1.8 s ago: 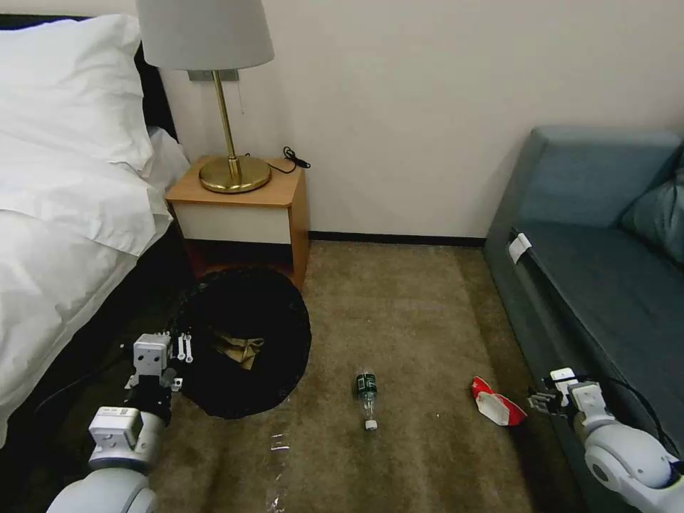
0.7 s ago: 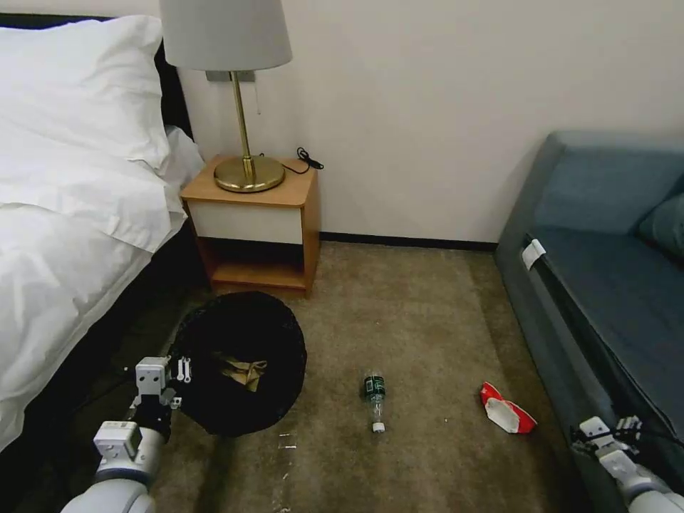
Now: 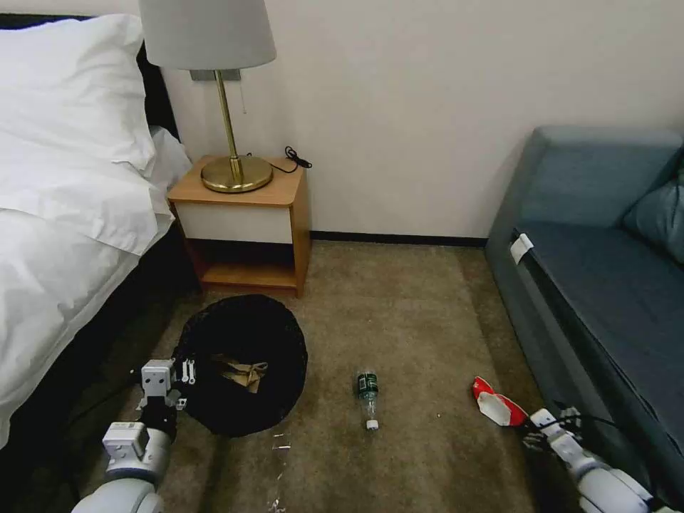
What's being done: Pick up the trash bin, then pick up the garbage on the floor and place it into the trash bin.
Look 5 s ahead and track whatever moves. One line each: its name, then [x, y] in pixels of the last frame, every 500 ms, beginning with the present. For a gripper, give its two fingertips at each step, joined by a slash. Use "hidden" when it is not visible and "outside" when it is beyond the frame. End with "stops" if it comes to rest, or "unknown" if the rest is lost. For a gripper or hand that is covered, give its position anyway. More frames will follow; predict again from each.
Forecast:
trash bin with black liner: [239, 364] [240, 359] [251, 356] [253, 355] [252, 353] [250, 352] [249, 353] [250, 354] [255, 354] [269, 345] [282, 332]
red and white wrapper: [498, 404] [498, 404] [498, 404] [498, 404] [490, 402] [487, 400] [486, 398] [483, 382] [477, 345] [427, 290] [385, 279]
robot's left gripper: [188, 341]/[190, 341] [187, 338]/[190, 338] [196, 332]/[198, 332] [198, 331]/[200, 331] [196, 329]/[199, 329] [194, 329]/[197, 329] [192, 330]/[195, 330] [194, 332]/[197, 332] [200, 331]/[202, 331] [217, 325]/[219, 325] [229, 314]/[231, 314]
robot's right gripper: [555, 403]/[521, 425] [520, 401]/[490, 422] [503, 396]/[476, 417] [500, 390]/[474, 411] [485, 398]/[469, 413] [476, 407]/[473, 410] [476, 405]/[475, 406] [472, 381]/[472, 382] [464, 350]/[464, 351] [418, 297]/[418, 297] [362, 265]/[362, 266]

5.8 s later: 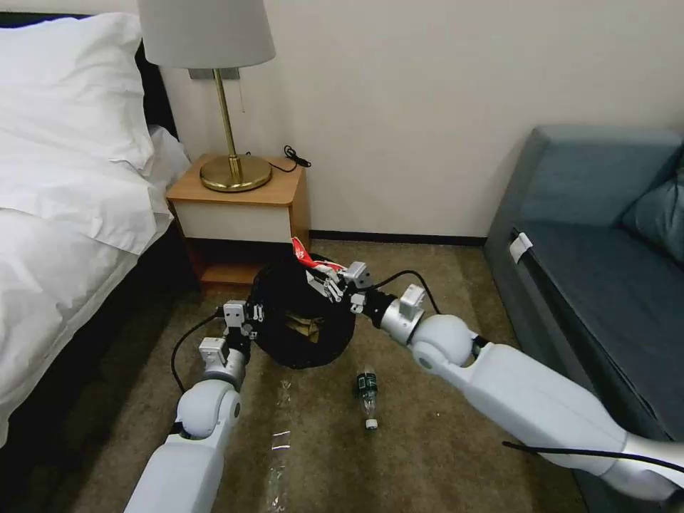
trash bin with black liner: [301, 311] [295, 316] [286, 323] [276, 331] [267, 340] [269, 351] [269, 358] [267, 362] [263, 363] stops
red and white wrapper: [317, 263] [299, 305] [284, 333] [274, 341] [265, 349] [265, 358] [265, 364] [263, 366] stops
robot's left gripper: [259, 293]/[260, 293] [255, 297]/[257, 297] [234, 304]/[236, 304] [221, 313]/[223, 313] [224, 320]/[226, 320] [224, 330]/[226, 331] [223, 336]/[225, 336] [222, 339]/[224, 339] [218, 341]/[220, 341] stops
robot's right gripper: [310, 267]/[308, 269] [312, 266]/[292, 283] [354, 269]/[321, 289] [382, 328]/[352, 345] [386, 367]/[358, 384] [382, 379]/[355, 397] [382, 387]/[356, 405] [378, 392]/[352, 410] [377, 391]/[352, 409] [363, 396]/[352, 404] [364, 394]/[358, 398]

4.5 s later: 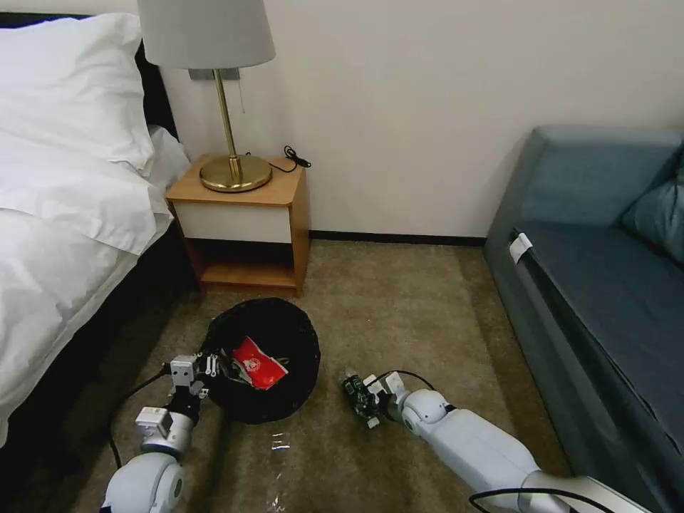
trash bin with black liner: [261, 360] [261, 360] [266, 352] [271, 345] [279, 336] [282, 333] [276, 335] [266, 336] [255, 333] [260, 330] [252, 349]
red and white wrapper: [259, 363] [259, 363] [264, 358] [269, 353] [277, 347] [281, 345] [275, 348] [267, 356] [264, 360] [276, 355] [266, 371]
plastic bottle with green label: [359, 396] [361, 393] [361, 360] [360, 326] [334, 302] [272, 298] [274, 315] [260, 349] [252, 357] [259, 356] [250, 373]
robot's left gripper: [215, 338]/[217, 338] [215, 338]/[217, 338] [223, 336]/[225, 336] [223, 324]/[225, 324] [235, 317]/[237, 317] [237, 316]/[239, 316] [232, 321]/[234, 321] [221, 327]/[223, 327] [211, 338]/[212, 337] [215, 341]/[216, 340] [207, 357]/[213, 352]
robot's right gripper: [363, 396]/[352, 404] [364, 394]/[358, 398] [367, 368]/[361, 373] [365, 319]/[359, 324] [327, 309]/[320, 317] [274, 307]/[266, 313] [281, 312]/[262, 325] [301, 304]/[265, 326] [394, 268]/[358, 280] [413, 288]/[377, 299] [420, 297]/[384, 309]

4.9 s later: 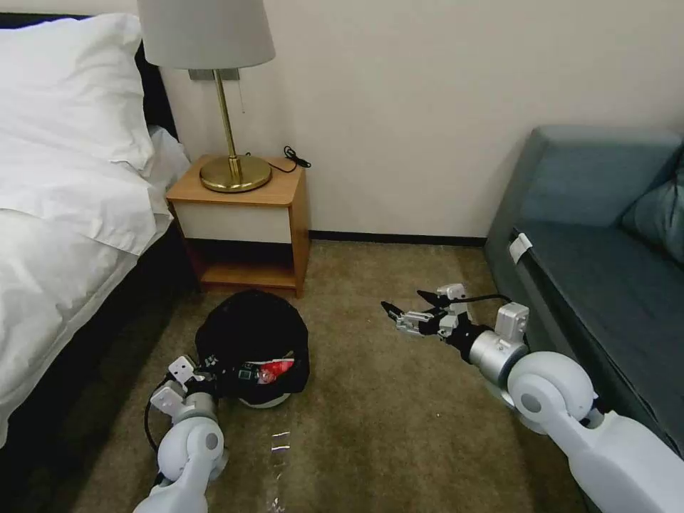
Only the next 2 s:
robot's left gripper: [209, 353]/[211, 352] [194, 368]/[214, 353] [163, 364]/[206, 341] [147, 346]/[202, 337] [133, 354]/[191, 353]
robot's right gripper: [419, 291]/[383, 302] [419, 309]/[382, 320] [429, 317]/[390, 328] [468, 297]/[425, 299] [503, 293]/[459, 287]

